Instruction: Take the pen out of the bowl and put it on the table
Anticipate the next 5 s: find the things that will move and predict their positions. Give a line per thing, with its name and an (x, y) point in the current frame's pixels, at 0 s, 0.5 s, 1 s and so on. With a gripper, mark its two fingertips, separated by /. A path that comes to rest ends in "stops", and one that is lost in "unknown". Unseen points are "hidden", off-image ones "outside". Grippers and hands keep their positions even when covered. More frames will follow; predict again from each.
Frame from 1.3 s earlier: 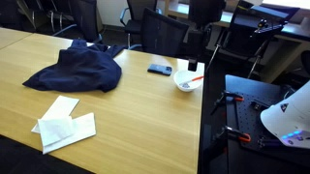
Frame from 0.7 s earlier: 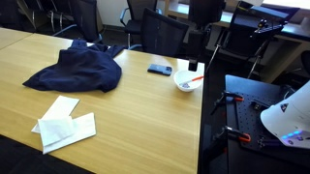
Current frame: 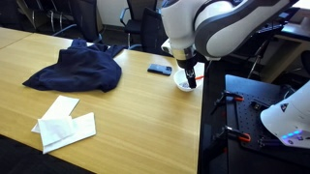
pen with orange cap: (192, 80) (192, 80) (192, 80) (192, 80) (192, 80) (192, 80) (190, 78) (191, 78) (192, 78) (193, 73) (183, 77)
gripper: (189, 72)/(193, 87) (187, 71)/(192, 84) (187, 71)/(191, 83) (182, 71)/(186, 83) (184, 77)/(186, 82) (187, 81)/(188, 82) (186, 79)/(189, 85) (185, 76)/(190, 83) (189, 79)/(190, 81) (192, 72)/(194, 74) (181, 78)/(182, 79)

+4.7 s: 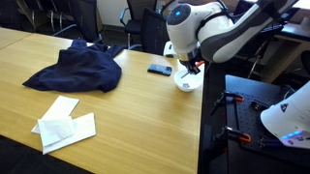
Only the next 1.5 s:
pen with orange cap: (193, 70) (176, 87) (166, 109) (165, 118)
gripper: (190, 71)/(191, 73) (172, 86)/(174, 88) (161, 109)/(164, 110) (158, 100)/(170, 105)

